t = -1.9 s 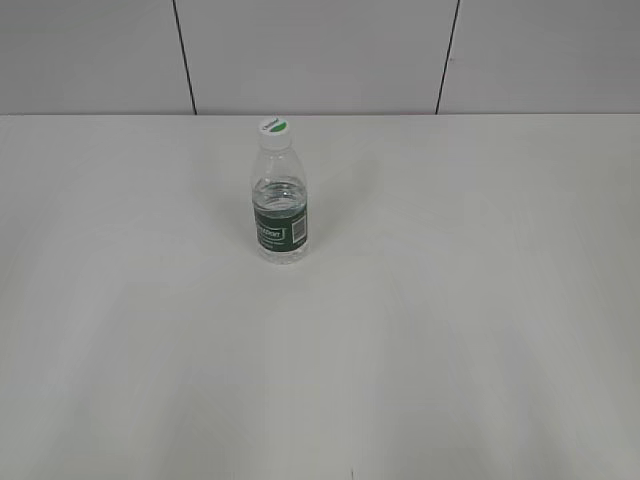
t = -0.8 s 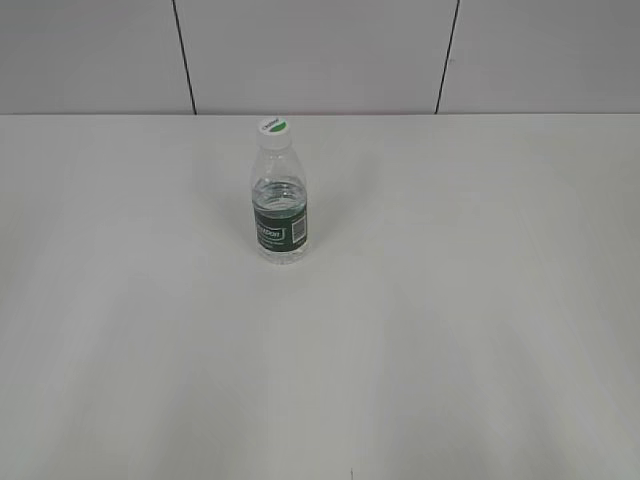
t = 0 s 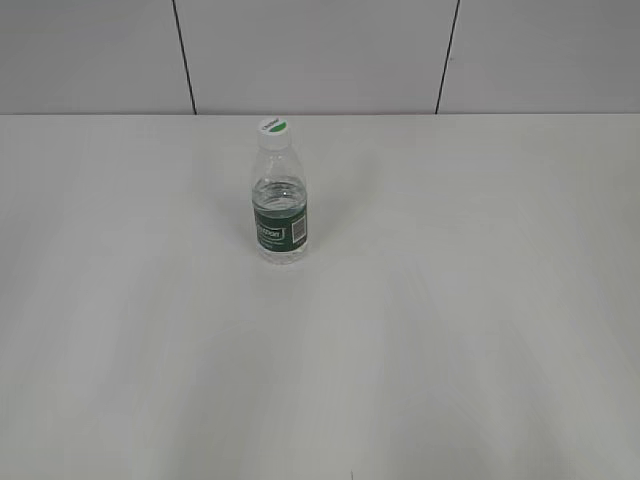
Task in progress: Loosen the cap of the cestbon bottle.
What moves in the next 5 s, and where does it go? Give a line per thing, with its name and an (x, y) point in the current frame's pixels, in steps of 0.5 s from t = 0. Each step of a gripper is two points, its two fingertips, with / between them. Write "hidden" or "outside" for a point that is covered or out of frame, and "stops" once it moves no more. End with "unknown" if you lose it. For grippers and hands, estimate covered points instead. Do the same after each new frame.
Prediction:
robot's left gripper: outside outside outside (101, 124)/(135, 133) (163, 173)/(177, 191) (190, 178)/(195, 202) (204, 177)/(209, 200) (208, 172)/(213, 194) (248, 174)/(257, 206) (262, 176)/(273, 203) (285, 203)/(294, 229)

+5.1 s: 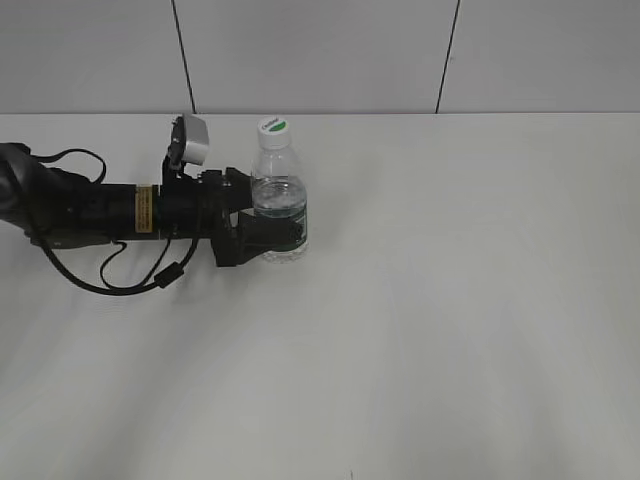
clear water bottle with green label: (279, 199) (281, 202) (282, 204) (285, 209) (316, 223) (324, 223) (333, 224) (336, 224) stops
white and green bottle cap: (274, 133) (276, 135) (277, 134) (280, 137) (317, 152) (331, 158) (346, 164) (351, 164) stops
robot's left gripper: (293, 203)/(302, 229) (309, 208)/(317, 232) (310, 215)/(316, 236) (313, 220)/(317, 241) (343, 233)/(346, 257) (345, 220)/(347, 246) (356, 229)/(358, 258) (362, 232)/(366, 261) stops
robot's right gripper: outside outside outside outside outside (560, 32)/(616, 57) (375, 84)/(426, 100) (349, 128)/(397, 142) (339, 160)/(386, 171) (336, 160)/(383, 171) (333, 154)/(380, 164)

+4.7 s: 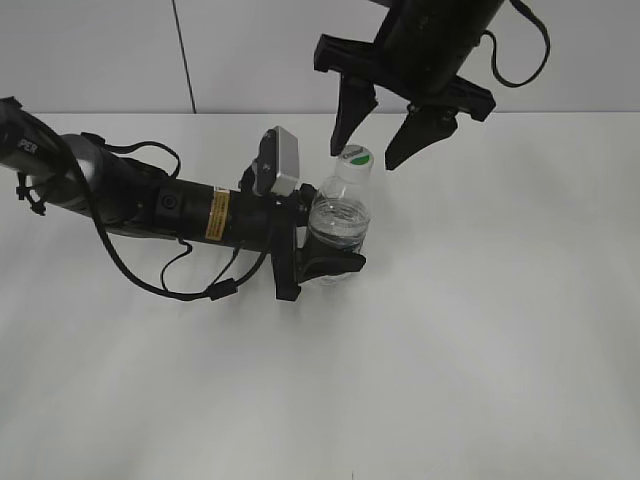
white and green bottle cap: (354, 163) (355, 163) (357, 164) (360, 165) (363, 164) (361, 164) (362, 163) (363, 164) (363, 159) (361, 151) (361, 147)
robot's right gripper: (333, 154)/(380, 165) (332, 163)/(377, 172) (339, 166)/(369, 172) (343, 171)/(372, 173) (353, 173)/(376, 166) (356, 175)/(371, 161) (360, 176)/(367, 157) (368, 180)/(364, 158) (370, 180)/(361, 157) (370, 186)/(357, 151) (368, 180)/(357, 142)

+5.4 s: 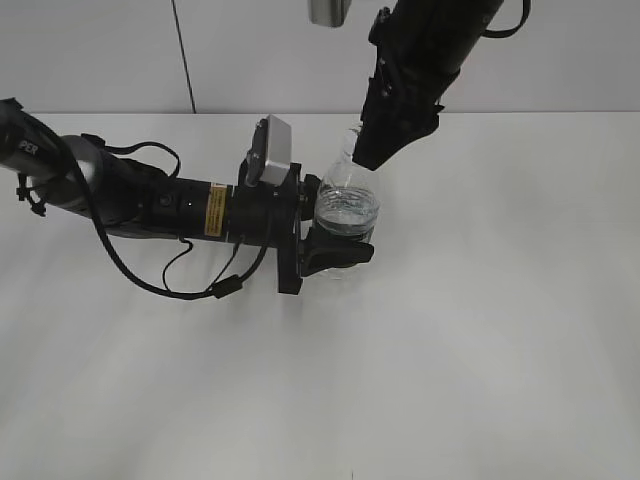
robot's right gripper: (362, 162)/(366, 127) (334, 106)/(366, 88) (351, 96)/(401, 97) (339, 122)/(387, 127) (330, 144)/(378, 149) (331, 136)/(379, 142) (331, 134)/(379, 140) (338, 135)/(373, 139) (341, 137)/(371, 140) (345, 141)/(369, 136) (348, 146)/(362, 132)

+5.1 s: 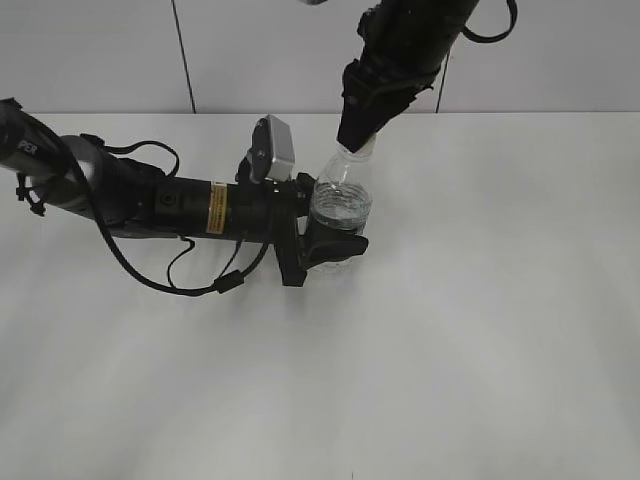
white and green bottle cap: (358, 140) (357, 140) (355, 140) (354, 135) (353, 129) (352, 127) (352, 128) (350, 129) stops
robot's right gripper: (349, 147)/(361, 132) (352, 150)/(356, 130) (356, 151)/(354, 130) (355, 151)/(353, 129) (354, 152)/(352, 128) (354, 152)/(351, 119) (344, 129)/(352, 98) (328, 83)/(368, 78) (356, 88)/(400, 84) (345, 104)/(390, 105) (322, 116)/(366, 120)

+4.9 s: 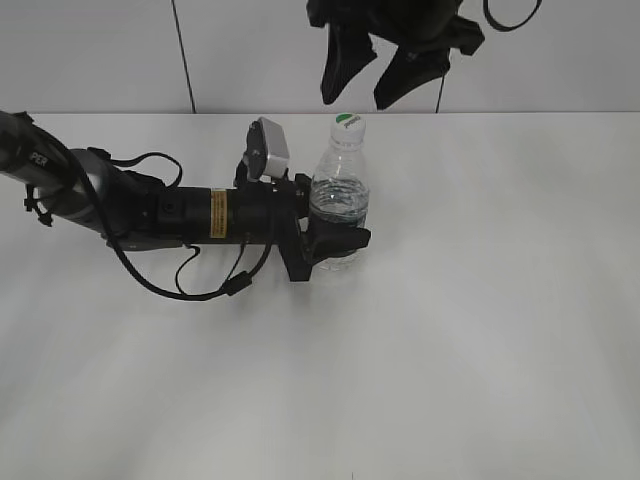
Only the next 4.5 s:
clear water bottle with green label: (340, 199) (339, 199) (339, 199) (339, 199) (340, 200) (340, 203) (339, 205) (339, 208) (340, 210) (341, 213)
white and green bottle cap: (347, 130) (347, 131) (347, 131) (348, 131) (350, 132) (350, 134) (349, 135) (349, 134) (349, 122) (351, 113)
robot's left gripper: (362, 210)/(370, 234) (362, 210)/(370, 234) (362, 210)/(370, 235) (362, 210)/(370, 235) (362, 210)/(370, 235) (362, 217)/(369, 242) (363, 218)/(370, 243) (362, 219)/(369, 244) (362, 223)/(369, 248) (364, 227)/(369, 253)
robot's right gripper: (326, 103)/(370, 106) (332, 135)/(376, 138) (325, 129)/(368, 133) (331, 138)/(366, 141) (339, 140)/(363, 134) (348, 148)/(357, 130) (345, 150)/(349, 131) (354, 151)/(357, 131) (358, 153)/(356, 132) (356, 131)/(354, 109)

